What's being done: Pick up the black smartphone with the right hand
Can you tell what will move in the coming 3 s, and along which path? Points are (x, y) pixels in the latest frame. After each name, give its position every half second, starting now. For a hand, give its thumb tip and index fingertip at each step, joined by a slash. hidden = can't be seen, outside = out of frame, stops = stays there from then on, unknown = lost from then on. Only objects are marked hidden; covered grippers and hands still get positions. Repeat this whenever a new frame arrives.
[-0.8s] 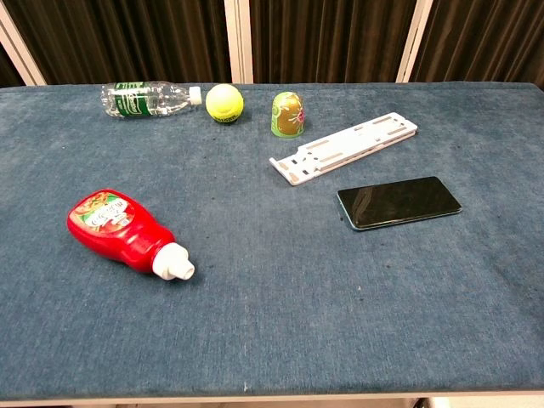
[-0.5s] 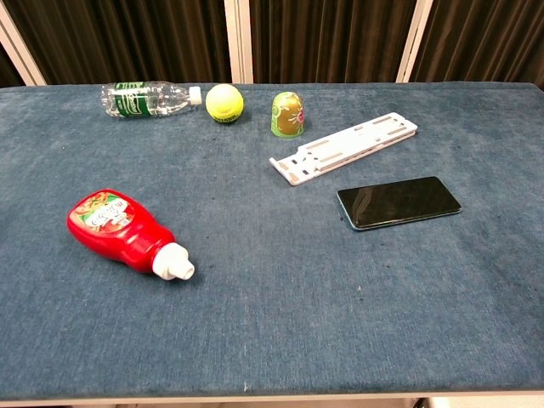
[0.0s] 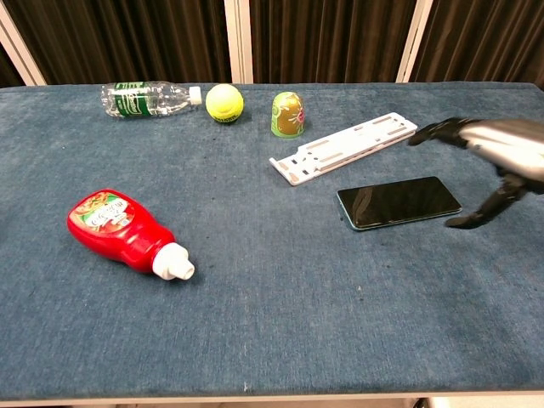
black smartphone with teal back: (400, 203) (400, 203) (400, 201) (404, 199) (421, 196) (407, 183) (392, 178)
right robot hand: (447, 224)/(411, 143) (422, 229)/(392, 173) (420, 221)/(388, 181) (425, 209)/(391, 188) (449, 187)/(414, 187) (426, 167)/(386, 160) (419, 154)/(378, 139)

